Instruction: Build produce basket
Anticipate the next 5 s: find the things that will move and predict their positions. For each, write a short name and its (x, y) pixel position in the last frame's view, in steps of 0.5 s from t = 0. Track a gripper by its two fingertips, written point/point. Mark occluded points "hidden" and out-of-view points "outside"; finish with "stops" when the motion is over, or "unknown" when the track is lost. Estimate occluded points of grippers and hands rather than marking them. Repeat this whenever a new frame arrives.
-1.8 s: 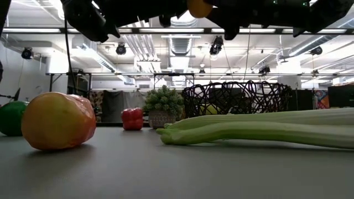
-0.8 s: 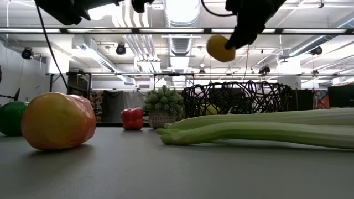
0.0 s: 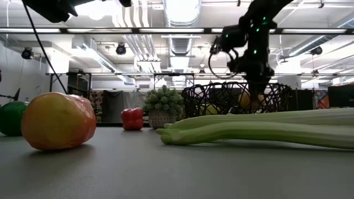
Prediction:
yellow-orange lemon: (251, 101) (257, 113) (258, 115) stops
green apple: (207, 113) (207, 113) (207, 113) (207, 113) (207, 113) (207, 113) (207, 109) (207, 85) (207, 62) (214, 20) (214, 17)
robot's left gripper: outside outside outside outside outside outside outside outside outside outside (192, 13)/(202, 2)
robot's right gripper: (255, 99)/(258, 99) (260, 110)/(263, 108) (252, 98)/(257, 96) (219, 85)/(223, 87) (213, 89)/(214, 88) (213, 99)/(215, 98) (210, 113)/(214, 111) (212, 105)/(215, 104) (212, 63)/(212, 67) (214, 21)/(214, 28) (214, 18)/(214, 25)

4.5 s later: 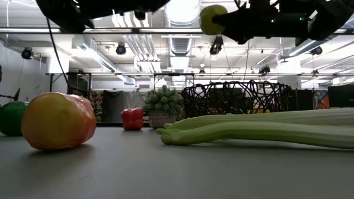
green apple: (214, 20) (214, 17) (216, 15) (216, 19) (217, 27) (216, 35) (215, 43) (215, 46) (216, 61) (218, 93) (217, 107)
robot's left gripper: outside (192, 13)/(202, 2) (203, 17)/(213, 7) (205, 18)/(212, 10) (203, 25)/(211, 18) (204, 36)/(212, 30) (203, 38)/(211, 34) (203, 39)/(211, 34) (195, 28)/(204, 23) (171, 11)/(177, 5) (163, 9)/(169, 3)
robot's right gripper: (214, 21)/(214, 28) (214, 18)/(214, 25) (214, 18)/(214, 25) (214, 18)/(214, 29) (216, 27)/(216, 36) (226, 29)/(223, 38) (223, 39)/(219, 46) (219, 43)/(216, 49) (222, 55)/(222, 60) (218, 95)/(222, 96) (216, 108)/(222, 109)

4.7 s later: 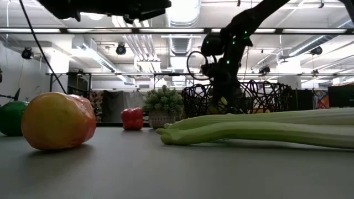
green apple: (218, 106) (215, 108) (212, 111) (210, 113) stops
red bell pepper: (132, 119) (132, 119) (132, 119) (132, 119) (132, 119) (132, 119) (134, 117) (135, 116) (144, 93) (171, 40) (193, 35)
robot's left gripper: (165, 10)/(170, 4) (163, 9)/(169, 3) (163, 11)/(168, 5) (160, 30)/(165, 20) (131, 78)/(147, 71) (122, 101)/(141, 97) (123, 112)/(142, 110) (125, 112)/(140, 111) (132, 90)/(144, 86) (163, 35)/(165, 32) (182, 31)/(186, 30)
robot's right gripper: (216, 103)/(222, 104) (215, 109)/(222, 109) (212, 104)/(220, 105) (223, 79)/(229, 82) (230, 41)/(233, 50) (231, 35)/(234, 46) (232, 36)/(234, 47) (232, 36)/(234, 47) (228, 45)/(229, 54) (216, 26)/(209, 40) (218, 17)/(208, 33)

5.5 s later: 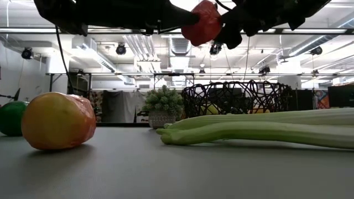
red bell pepper: (202, 23) (206, 35) (211, 47) (215, 59) (230, 88) (231, 103) (240, 107) (240, 109) stops
robot's left gripper: (190, 22)/(196, 19) (190, 23)/(196, 20) (187, 25)/(195, 23) (183, 25)/(192, 24) (179, 19)/(188, 18) (177, 22)/(187, 21) stops
robot's right gripper: (219, 21)/(209, 35) (216, 18)/(208, 29) (214, 19)/(209, 29) (222, 50)/(222, 54) (232, 77)/(237, 79) (233, 94)/(238, 95) (241, 96)/(246, 96) (240, 100)/(248, 99) (240, 87)/(249, 88) (247, 63)/(253, 67) (254, 37)/(253, 51)

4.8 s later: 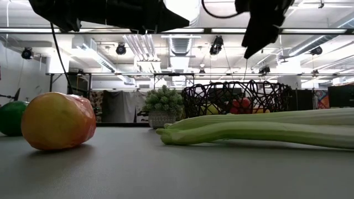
celery bunch: (277, 128) (277, 128) (277, 128) (277, 128) (278, 129) (271, 107) (259, 36) (244, 35) (229, 53) (220, 74) (218, 90)
robot's left gripper: (176, 24)/(186, 23) (178, 16)/(188, 13) (178, 4)/outside (177, 1)/outside (177, 1)/outside outside outside outside outside stops
robot's right gripper: (244, 46)/(247, 56) (281, 13)/(270, 39) (299, 51)/(282, 70) (313, 119)/(290, 117) (311, 132)/(294, 127) (300, 106)/(294, 107) (259, 19)/(257, 23) (238, 4)/(240, 6) (227, 42)/(230, 42) (218, 64)/(221, 64) (213, 69)/(219, 69)

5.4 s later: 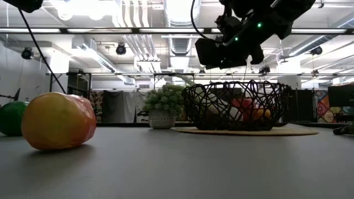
robot's left gripper: outside outside (130, 12)/(143, 5) (121, 58)/(138, 52) (80, 95)/(100, 96) (67, 105)/(85, 109) (56, 96)/(74, 102) (55, 107)/(72, 115) (60, 110)/(69, 114) (66, 111)/(67, 111) (85, 92)/(86, 92)
robot's right gripper: (209, 67)/(220, 67) (202, 38)/(205, 42) (233, 28)/(232, 29) (244, 34)/(244, 34) (246, 32)/(246, 32) (248, 37)/(248, 37) (250, 44)/(250, 44) stops

